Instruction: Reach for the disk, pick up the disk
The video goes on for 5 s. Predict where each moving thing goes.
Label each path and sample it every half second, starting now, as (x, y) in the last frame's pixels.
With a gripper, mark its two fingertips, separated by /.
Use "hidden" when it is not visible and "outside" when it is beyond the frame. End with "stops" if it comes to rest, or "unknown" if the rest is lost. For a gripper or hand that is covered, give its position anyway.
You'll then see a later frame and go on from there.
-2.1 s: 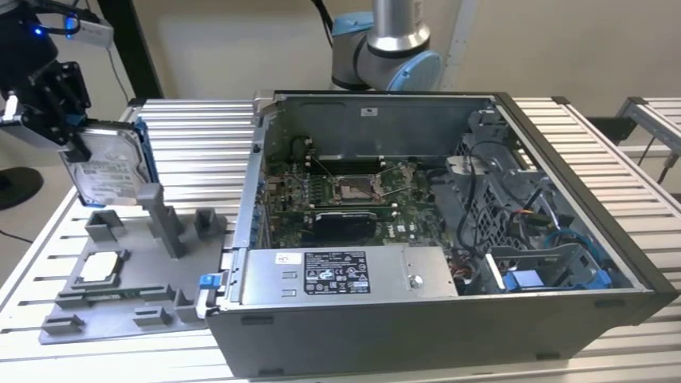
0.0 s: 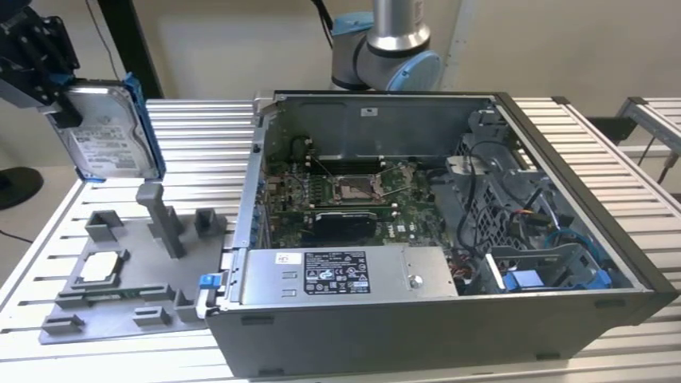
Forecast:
hard disk in blue caddy: (110, 130) (107, 120) (103, 110) (99, 101) (94, 92) (89, 83) (84, 74) (79, 65) (73, 55) stops
black robot gripper: (69, 122)/(76, 116) (64, 112)/(70, 105) (59, 101)/(65, 95) (53, 91)/(61, 86) (48, 82)/(55, 76) (42, 71)/(50, 66) (36, 60)/(44, 55) (30, 48)/(39, 45) (24, 37)/(33, 34) stops

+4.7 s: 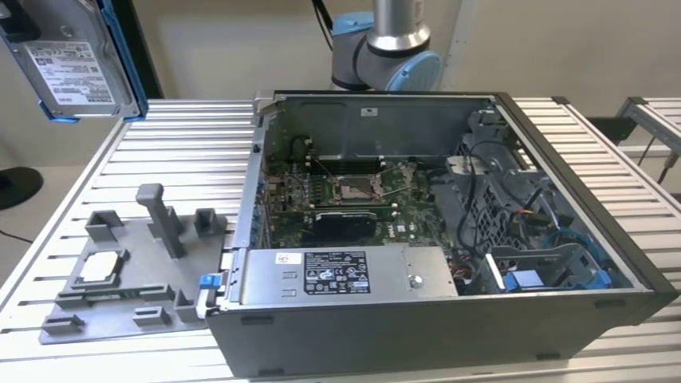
hard disk in blue caddy: (73, 55) (79, 55) (89, 55) (100, 55) (111, 55) (122, 55) (132, 55) (143, 55) (153, 55) (164, 55) (174, 55)
black robot gripper: (24, 37)/(33, 34) (31, 37)/(39, 34) (40, 37)/(48, 34) (52, 37)/(60, 34) (65, 37)/(72, 34) (77, 37)/(84, 34) (89, 38)/(96, 35) (101, 38)/(107, 35) (112, 38)/(119, 35) (123, 38)/(130, 35) (134, 38)/(140, 35)

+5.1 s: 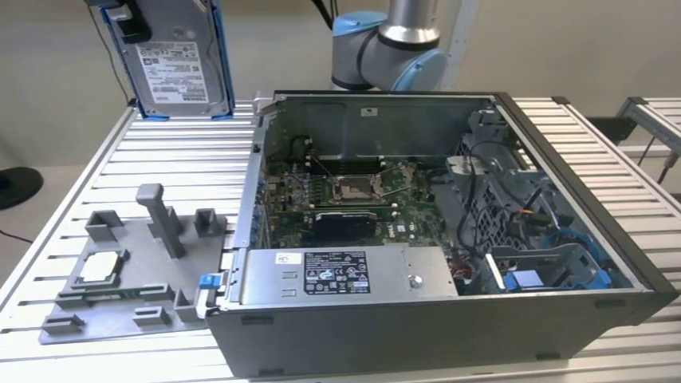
hard disk in blue caddy: (176, 55) (185, 55) (195, 55) (204, 55) (214, 55) (223, 55) (231, 55) (239, 55) (249, 55) (259, 55) (269, 55)
black robot gripper: (136, 38)/(142, 35) (147, 38)/(152, 35) (157, 38)/(163, 35) (168, 38)/(172, 35) (177, 38)/(182, 35) (187, 38)/(191, 35) (195, 38)/(199, 35) (204, 38)/(208, 35) (214, 38)/(218, 35) (226, 38)/(229, 35) (236, 38)/(239, 35)

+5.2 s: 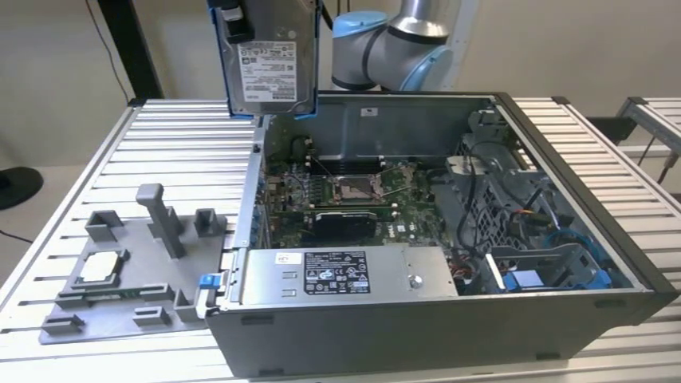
hard disk in blue caddy: (273, 55) (286, 55) (299, 55) (311, 54) (323, 54) (333, 54) (343, 54) (352, 54) (361, 54) (370, 54) (379, 54)
black robot gripper: (240, 38)/(244, 35) (254, 38)/(257, 35) (268, 38)/(271, 35) (283, 38)/(284, 35) (296, 38)/(297, 35) (306, 38)/(307, 35) (316, 38)/(316, 35) (325, 38)/(325, 35) (335, 38)/(335, 35) (345, 38)/(345, 35) (355, 38)/(355, 35)

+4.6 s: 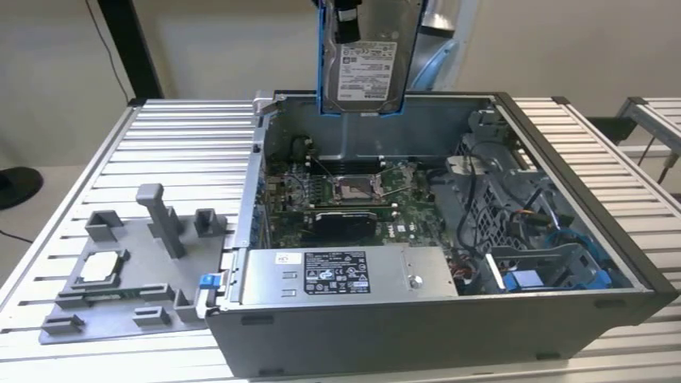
hard disk in blue caddy: (371, 54) (381, 54) (390, 54) (398, 54) (405, 54) (411, 54) (418, 54) (426, 54) (437, 54) (446, 54) (454, 54)
black robot gripper: (347, 38)/(347, 35) (357, 38)/(357, 35) (367, 38)/(367, 35) (376, 38)/(375, 35) (383, 38)/(382, 35) (389, 38)/(388, 35) (397, 38)/(395, 35) (406, 38)/(404, 35) (419, 38)/(416, 35) (428, 38)/(426, 35) (437, 38)/(434, 35)

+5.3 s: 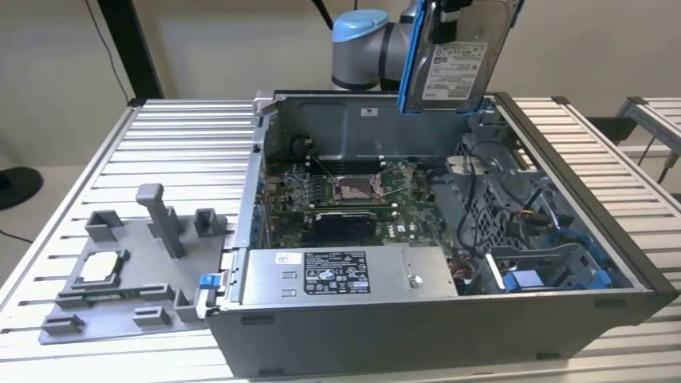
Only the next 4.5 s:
hard disk in blue caddy: (460, 54) (465, 54) (470, 54) (474, 54) (477, 54) (479, 54) stops
black robot gripper: (444, 38)/(441, 35) (449, 38)/(446, 35) (454, 39)/(451, 36) (459, 39)/(456, 36) (463, 39)/(459, 36) (464, 39)/(461, 36) (464, 39)/(461, 36) (465, 40)/(462, 37) stops

